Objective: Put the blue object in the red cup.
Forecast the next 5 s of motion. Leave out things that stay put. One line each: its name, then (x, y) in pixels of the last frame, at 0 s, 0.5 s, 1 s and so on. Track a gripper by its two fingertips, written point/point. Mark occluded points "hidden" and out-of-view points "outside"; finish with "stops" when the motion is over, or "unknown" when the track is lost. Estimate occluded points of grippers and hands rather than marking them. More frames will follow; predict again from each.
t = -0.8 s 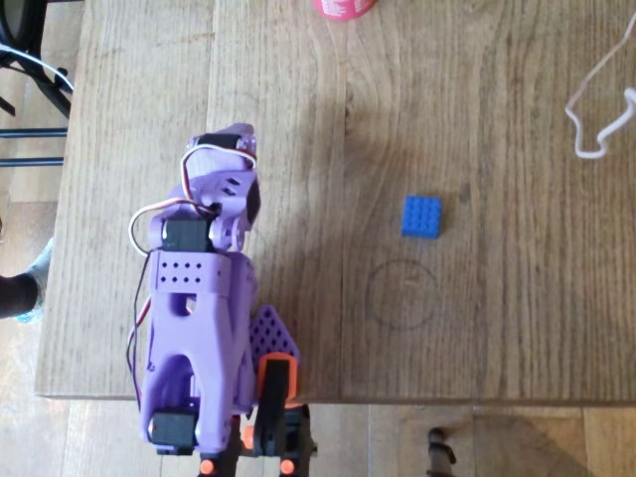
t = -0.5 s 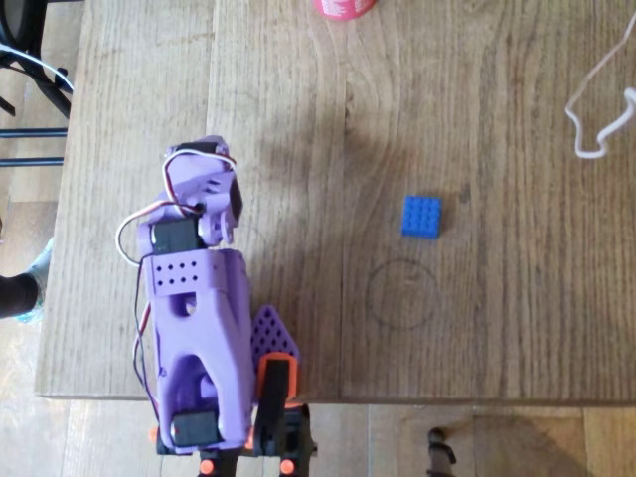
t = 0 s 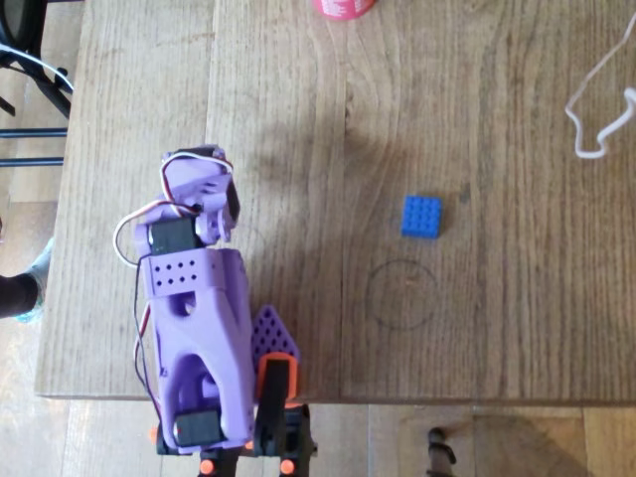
purple robot gripper: (220, 158)/(216, 148) (311, 167)/(310, 159) (403, 176)/(405, 170) (433, 176)/(438, 172) (408, 168)/(415, 164) (418, 176)/(441, 169) (401, 194)/(461, 179) (384, 212)/(481, 190) (380, 215)/(469, 199) (381, 215)/(452, 208) (396, 215)/(447, 206)

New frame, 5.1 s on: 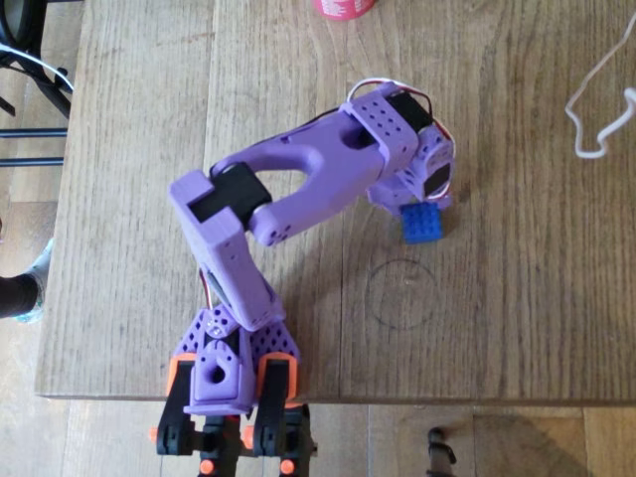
blue toy brick: (421, 223) (434, 21) hidden hidden hidden hidden hidden hidden hidden hidden hidden
purple robot gripper: (399, 216)/(446, 206) (413, 22)/(422, 0) outside outside outside outside outside outside (217, 78)/(211, 67) (233, 130)/(228, 120) (239, 139)/(236, 130)

